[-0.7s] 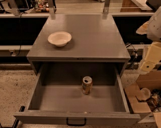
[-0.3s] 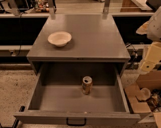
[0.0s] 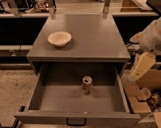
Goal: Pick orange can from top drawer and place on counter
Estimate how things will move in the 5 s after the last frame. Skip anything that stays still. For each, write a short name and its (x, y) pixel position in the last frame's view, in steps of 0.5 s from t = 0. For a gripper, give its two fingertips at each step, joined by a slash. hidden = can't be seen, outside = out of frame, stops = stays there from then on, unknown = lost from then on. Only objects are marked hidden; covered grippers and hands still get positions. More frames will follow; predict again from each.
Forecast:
robot gripper: (131, 79)/(130, 40) (121, 93)/(122, 55) (113, 97)/(116, 60) (107, 97)/(111, 62) (101, 97)/(106, 64) (93, 96)/(100, 65) (87, 96)/(95, 66) (83, 96)/(92, 68) (82, 95)/(92, 71) (81, 90)/(89, 73) (81, 85)/(86, 75)

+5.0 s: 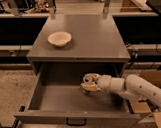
orange can: (87, 85) (95, 76) (103, 66) (108, 57) (103, 48) (99, 38) (94, 37) (88, 39) (82, 41) (82, 42) (81, 42)
robot gripper: (81, 85)/(86, 75) (90, 76)/(93, 66) (98, 67)/(101, 56) (102, 57)/(104, 46) (98, 46)/(100, 37) (94, 35)/(96, 27) (88, 33)/(90, 26) (83, 36)/(84, 29) (77, 38)/(79, 31) (77, 39)/(81, 30) (80, 43)/(87, 27)

